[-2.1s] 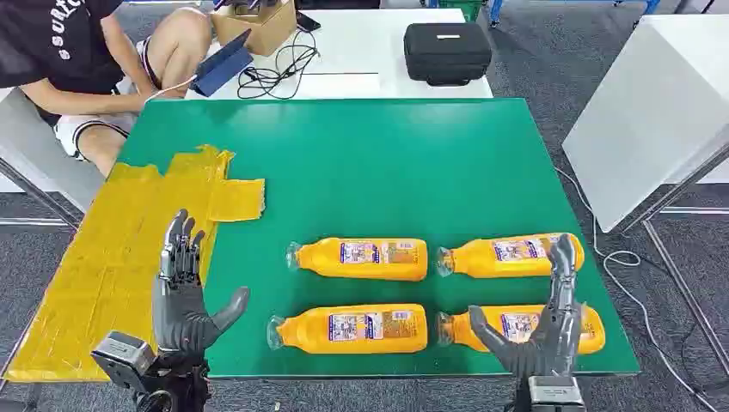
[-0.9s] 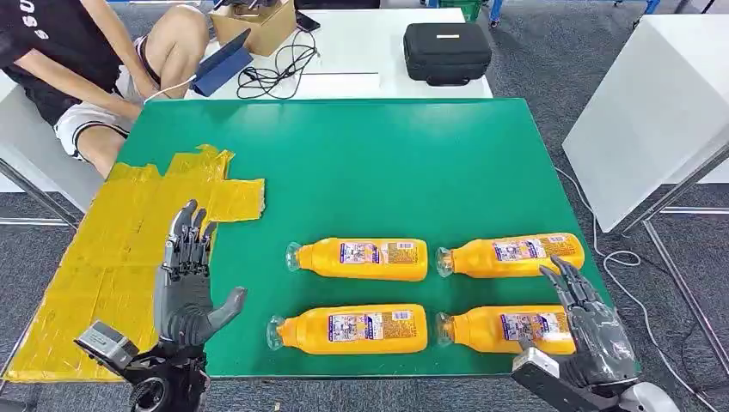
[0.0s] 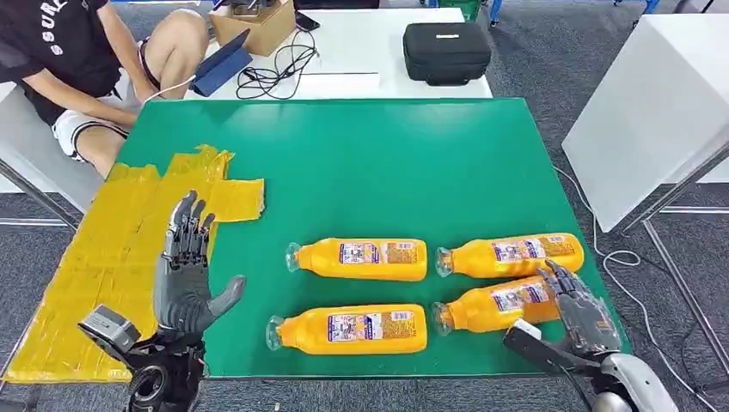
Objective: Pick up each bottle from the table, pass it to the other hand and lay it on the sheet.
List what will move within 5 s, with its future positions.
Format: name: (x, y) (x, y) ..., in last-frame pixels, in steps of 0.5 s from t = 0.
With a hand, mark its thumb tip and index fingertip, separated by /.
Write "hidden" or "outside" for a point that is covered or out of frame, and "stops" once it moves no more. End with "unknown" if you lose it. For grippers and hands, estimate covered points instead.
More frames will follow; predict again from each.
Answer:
orange juice bottle: (513, 304) (513, 302) (511, 300) (516, 310) (520, 320) (523, 328) (523, 330) (520, 324) (512, 313) (497, 282) (517, 272)
left robot hand: (241, 278)/(193, 192) (251, 267)/(207, 183) (254, 262)/(212, 180) (257, 253)/(216, 173) (259, 244)/(221, 167) (263, 239)/(226, 162) (265, 240)/(230, 162) (267, 241)/(232, 163) (266, 247)/(229, 170) (268, 264)/(228, 188) (278, 273)/(246, 191)
right robot hand: (532, 329)/(540, 269) (532, 323)/(530, 273) (527, 322)/(524, 266) (533, 333)/(529, 278) (539, 344)/(534, 289) (545, 354)/(537, 299) (545, 358)/(538, 306) (540, 354)/(536, 305) (528, 345)/(532, 299) (497, 321)/(526, 277) (501, 307)/(545, 267)
human hand on the left: (146, 118)/(148, 129) (146, 118)/(148, 129) (145, 118)/(148, 129) (139, 113)/(145, 124) (134, 108)/(142, 120) (131, 104)/(140, 117) (127, 105)/(135, 117) (124, 110)/(133, 122) (121, 111)/(130, 123) (117, 104)/(126, 117) (118, 104)/(127, 116)

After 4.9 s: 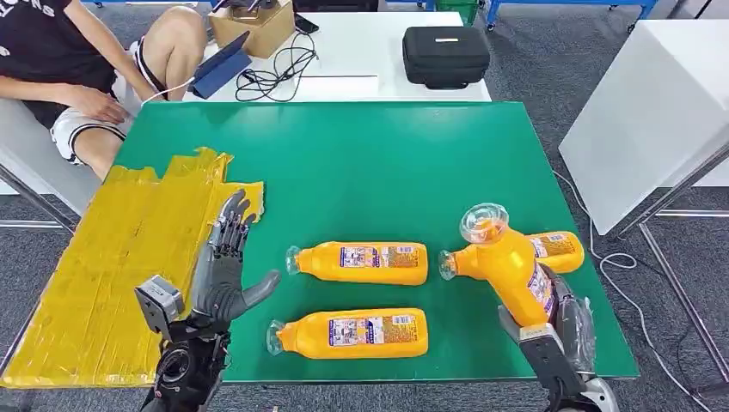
orange juice bottle: (515, 272) (525, 270) (470, 245) (403, 224) (349, 211) (333, 212) (292, 239) (288, 248) (282, 251) (255, 235) (209, 217)
left robot hand: (277, 272)/(243, 191) (285, 277)/(259, 192) (305, 264)/(293, 173) (317, 262)/(310, 169) (321, 267)/(310, 174) (317, 266)/(306, 173) (309, 261)/(301, 174) (305, 271)/(297, 198) (301, 272)/(290, 209) (280, 248)/(262, 196) (228, 231)/(214, 182)
right robot hand: (501, 308)/(543, 267) (502, 303)/(554, 265) (446, 278)/(505, 236) (390, 260)/(433, 204) (351, 250)/(375, 188) (337, 250)/(359, 192) (309, 279)/(318, 216) (305, 289)/(316, 227) (299, 293)/(313, 230) (321, 291)/(349, 220) (386, 297)/(443, 224)

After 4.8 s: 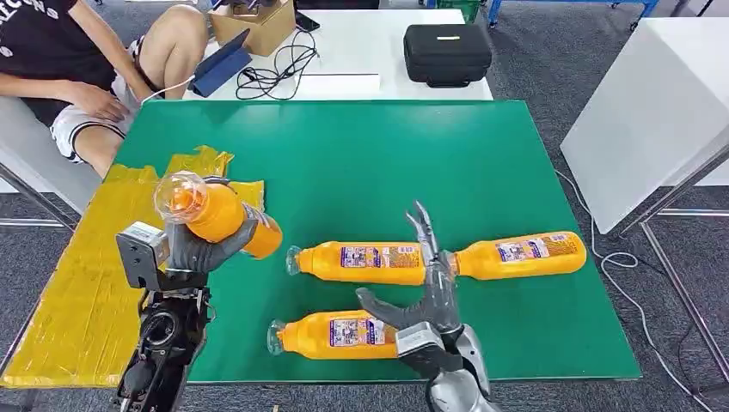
orange juice bottle: (223, 216) (188, 219) (160, 229) (157, 211) (168, 214) (178, 218) (184, 213) (188, 203) (186, 196) stops
left robot hand: (254, 223)/(228, 181) (188, 242)/(194, 184) (196, 250)/(203, 201) (188, 233)/(203, 191) (191, 237)/(207, 196) (195, 240)/(210, 202) (197, 229)/(206, 182) (199, 209)/(197, 146) (198, 196)/(191, 117) (277, 266)/(262, 174) (299, 284)/(282, 188)
right robot hand: (360, 291)/(409, 214) (425, 306)/(493, 240) (478, 296)/(564, 239) (478, 272)/(563, 216) (479, 275)/(560, 220) (479, 279)/(558, 223) (485, 281)/(565, 226) (495, 282)/(578, 229) (500, 281)/(580, 226) (515, 322)/(534, 261) (530, 324)/(534, 267)
human hand on the left: (118, 101)/(128, 114) (118, 101)/(128, 114) (118, 101)/(128, 114) (118, 100)/(128, 113) (118, 101)/(128, 114) (118, 102)/(128, 115) (119, 102)/(128, 115) (119, 102)/(128, 114) (120, 101)/(129, 114) (121, 101)/(130, 114) (101, 56)/(115, 66)

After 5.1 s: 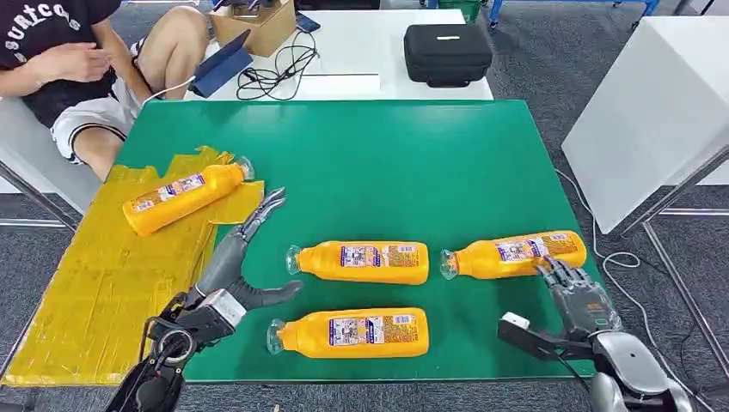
orange juice bottle: (186, 196) (187, 196) (208, 100) (219, 79) stops
orange juice bottle: (515, 255) (515, 255) (515, 255) (514, 254) (510, 252) (519, 268) (526, 268) (525, 255) (510, 217) (480, 210) (382, 248)
left robot hand: (301, 285)/(284, 189) (291, 278)/(270, 187) (287, 277)/(264, 189) (285, 277)/(261, 191) (285, 275)/(262, 191) (287, 265)/(263, 182) (289, 265)/(265, 184) (289, 274)/(262, 198) (273, 298)/(242, 222) (281, 320)/(260, 227) (314, 303)/(299, 195)
right robot hand: (533, 322)/(536, 266) (546, 303)/(542, 236) (556, 288)/(564, 222) (556, 266)/(548, 203) (543, 270)/(527, 211) (557, 294)/(536, 239) (565, 297)/(553, 244) (562, 287)/(564, 236) (540, 257)/(553, 206) (482, 250)/(512, 199) (395, 279)/(409, 214)
human hand on the left: (96, 44)/(112, 53) (123, 201)/(159, 207) (197, 119)/(220, 133) (195, 87)/(204, 109) (126, 81)/(134, 96) (106, 83)/(115, 95) (109, 91)/(118, 102) (112, 96)/(121, 107) (112, 95)/(121, 105) (144, 94)/(153, 104) (153, 95)/(160, 106)

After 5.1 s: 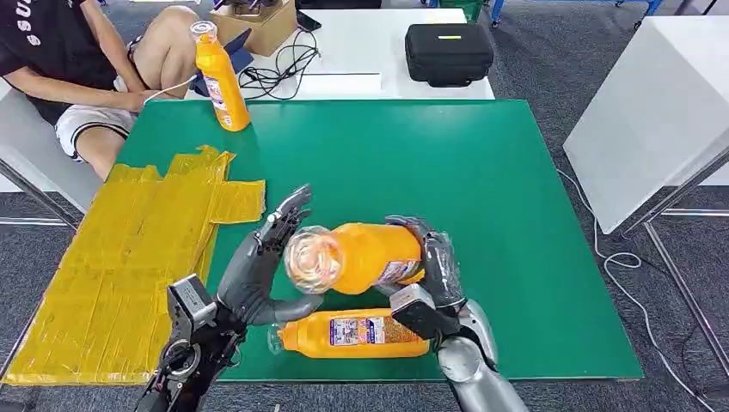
orange juice bottle: (359, 257) (338, 261) (309, 262) (275, 260) (261, 258) (249, 255) (207, 207) (222, 167) (186, 163) (160, 196) (168, 214)
left robot hand: (321, 298)/(308, 187) (323, 301)/(313, 181) (325, 298)/(310, 175) (320, 291)/(301, 177) (309, 286)/(298, 201) (297, 278)/(286, 229) (253, 214)/(226, 174) (228, 191)/(236, 138) (203, 179)/(212, 135) (181, 213)/(186, 169) (184, 231)/(191, 191)
right robot hand: (377, 287)/(386, 219) (358, 290)/(363, 219) (337, 291)/(333, 220) (314, 291)/(300, 224) (303, 293)/(292, 227) (312, 296)/(313, 230) (366, 287)/(399, 211) (440, 287)/(492, 220) (477, 285)/(541, 222) (475, 285)/(539, 222) (473, 276)/(537, 213)
human hand on the left: (153, 96)/(160, 107) (149, 108)/(154, 119) (146, 113)/(151, 125) stops

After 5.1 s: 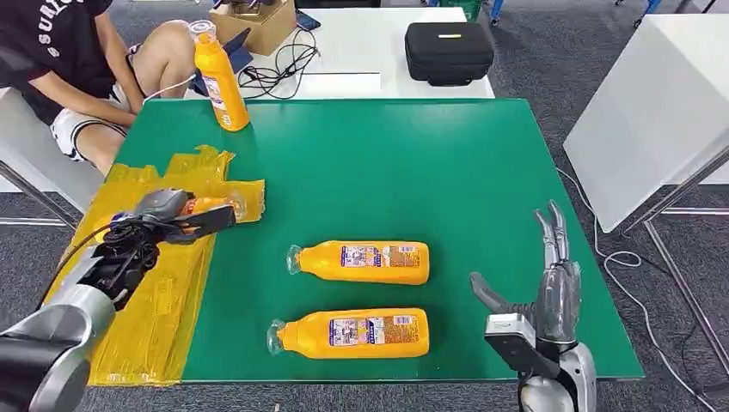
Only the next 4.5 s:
orange juice bottle: (171, 217) (181, 220) (195, 220) (196, 219) (198, 223) (192, 217) (185, 208) (174, 178) (159, 82) (179, 76)
left robot hand: (186, 233)/(194, 195) (197, 237)/(205, 195) (212, 239)/(216, 190) (212, 238)/(215, 184) (214, 236)/(219, 187) (241, 252)/(242, 190) (274, 273)/(269, 193) (303, 290)/(293, 195) (310, 294)/(300, 198) (300, 295)/(286, 200)
right robot hand: (473, 274)/(536, 211) (472, 272)/(535, 209) (473, 267)/(535, 205) (475, 268)/(539, 206) (470, 277)/(534, 214) (462, 271)/(507, 205) (452, 261)/(475, 191) (437, 251)/(439, 181) (398, 255)/(390, 194) (362, 294)/(351, 228)
human hand on the left: (146, 116)/(150, 127) (146, 116)/(150, 127) (146, 116)/(150, 127) (146, 116)/(150, 127) (147, 113)/(151, 125) (148, 129)/(147, 149) (149, 150)/(142, 181) (150, 153)/(147, 189) (157, 99)/(189, 123) (151, 85)/(172, 106)

